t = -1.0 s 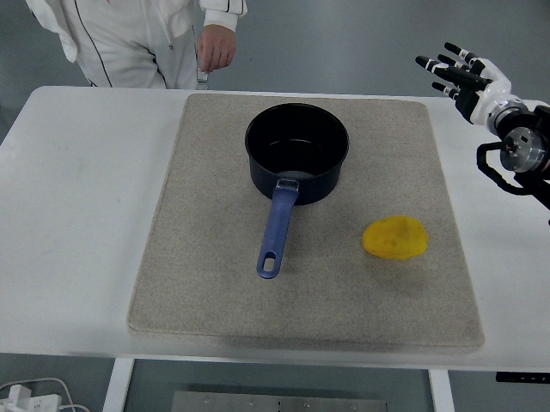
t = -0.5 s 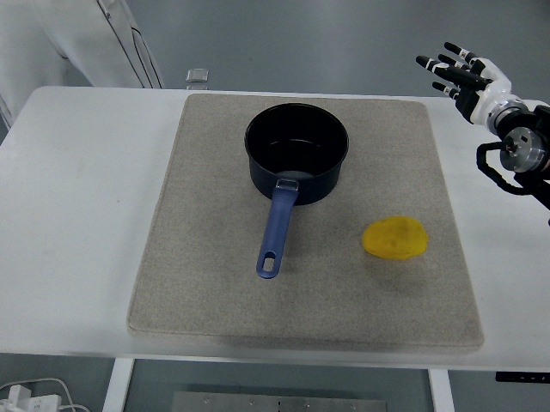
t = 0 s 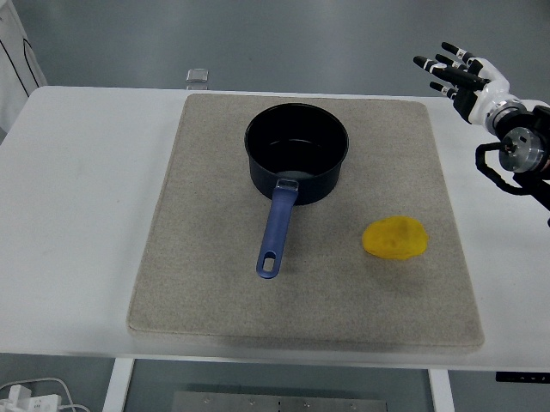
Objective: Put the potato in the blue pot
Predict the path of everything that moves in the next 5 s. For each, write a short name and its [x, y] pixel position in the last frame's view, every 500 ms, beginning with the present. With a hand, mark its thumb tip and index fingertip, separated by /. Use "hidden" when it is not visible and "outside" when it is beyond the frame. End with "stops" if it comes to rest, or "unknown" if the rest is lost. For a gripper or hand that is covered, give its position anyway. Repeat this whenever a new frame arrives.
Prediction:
yellow potato: [395, 238] [395, 238] [395, 238] [395, 238] [395, 238] [395, 238] [395, 238] [395, 238] [395, 240] [398, 240] [412, 212]
right robot hand: [414, 59]/[443, 45] [415, 51]/[444, 35] [413, 51]/[437, 12] [457, 135]/[459, 66] [440, 222]/[424, 150] [417, 253]/[396, 187] [401, 262]/[378, 200] [392, 265]/[370, 212] [392, 264]/[372, 222] [394, 261]/[375, 223] [406, 233]/[389, 194]

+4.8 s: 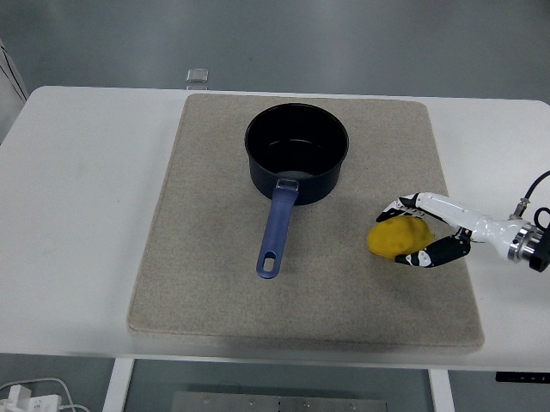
yellow potato: [400, 238] [430, 170] [425, 107] [351, 86] [289, 111] [281, 127] [286, 132] [285, 142] stops
right robot hand: [395, 258]/[377, 221] [423, 191]/[407, 151] [417, 131]/[403, 86] [343, 108]/[329, 66] [283, 132]/[269, 94] [275, 146]/[263, 109] [280, 146]/[269, 101] [289, 134]/[283, 73] [335, 89]/[349, 39] [392, 62]/[420, 36] [415, 55]/[444, 43]

